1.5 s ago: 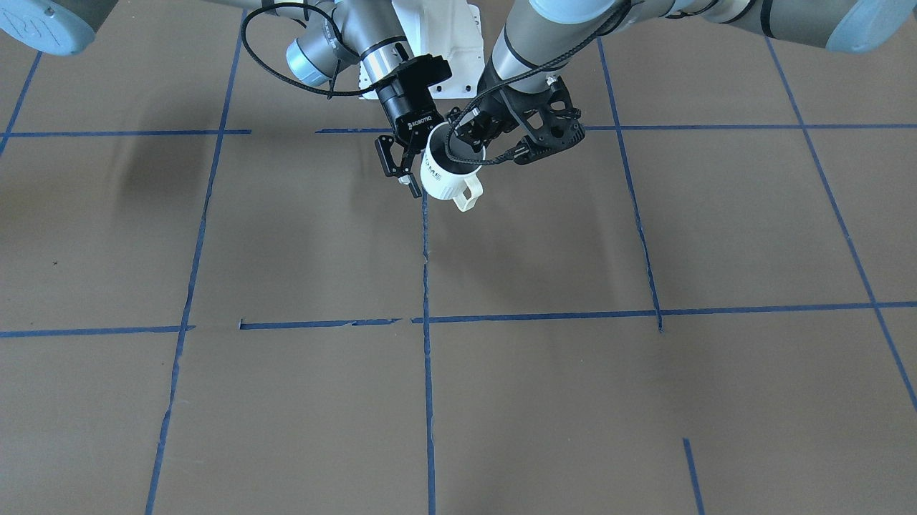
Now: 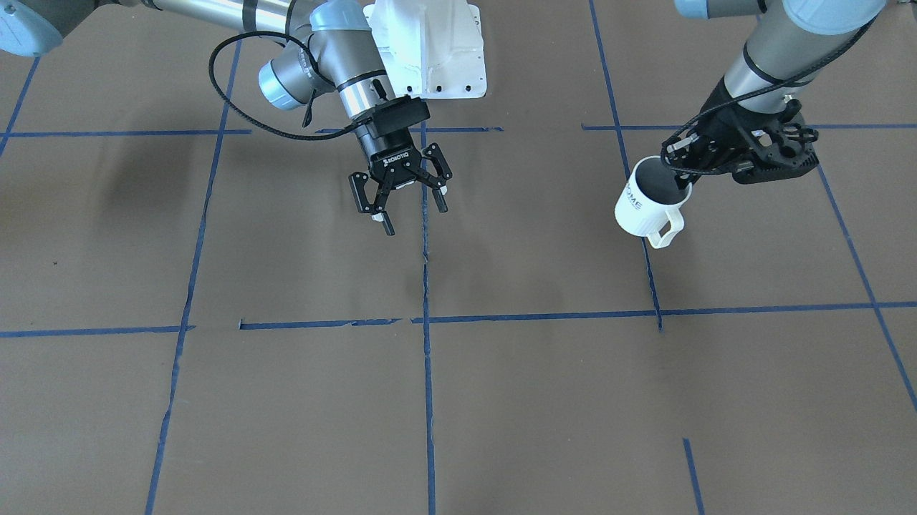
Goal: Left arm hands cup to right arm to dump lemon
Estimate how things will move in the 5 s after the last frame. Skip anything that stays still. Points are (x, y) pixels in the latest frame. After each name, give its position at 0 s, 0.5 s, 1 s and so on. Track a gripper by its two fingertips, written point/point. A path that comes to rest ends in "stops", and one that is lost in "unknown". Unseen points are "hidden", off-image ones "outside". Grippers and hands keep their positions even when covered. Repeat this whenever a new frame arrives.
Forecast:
white mug: (651, 200) (712, 195) (734, 212) (739, 223) (741, 225) stops
robot's left gripper: (677, 183)/(675, 183) (746, 180)/(744, 180) (765, 194)/(763, 194) (772, 218)/(770, 218) (771, 212)/(770, 212) (775, 209)/(772, 209) (795, 210)/(767, 208) (896, 206)/(840, 198) outside/(908, 164) outside outside
robot's right gripper: (444, 212)/(396, 233) (397, 254)/(346, 279) (312, 259)/(253, 289) (192, 257)/(127, 291) (144, 258)/(78, 292) (138, 258)/(72, 289) (114, 248)/(48, 277) (7, 229)/outside outside outside outside

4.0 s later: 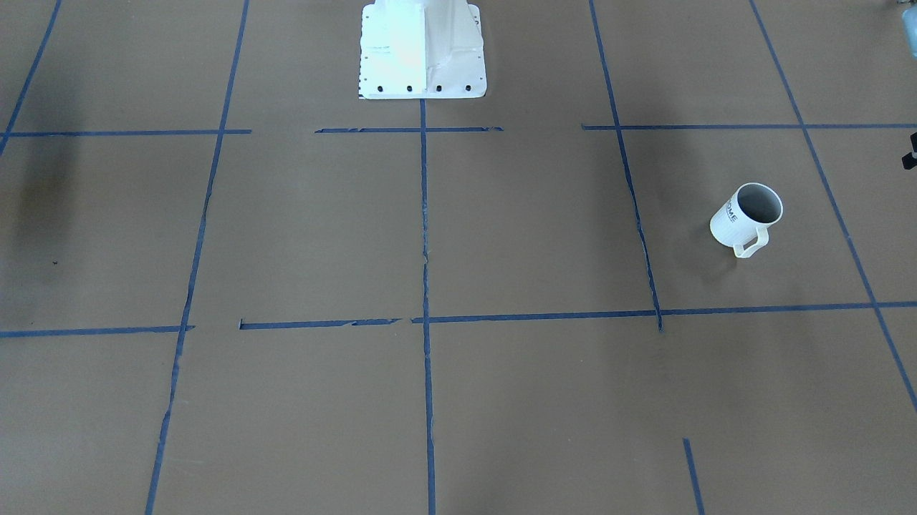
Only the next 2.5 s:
robot's left gripper: outside/(907, 165) outside outside outside outside outside

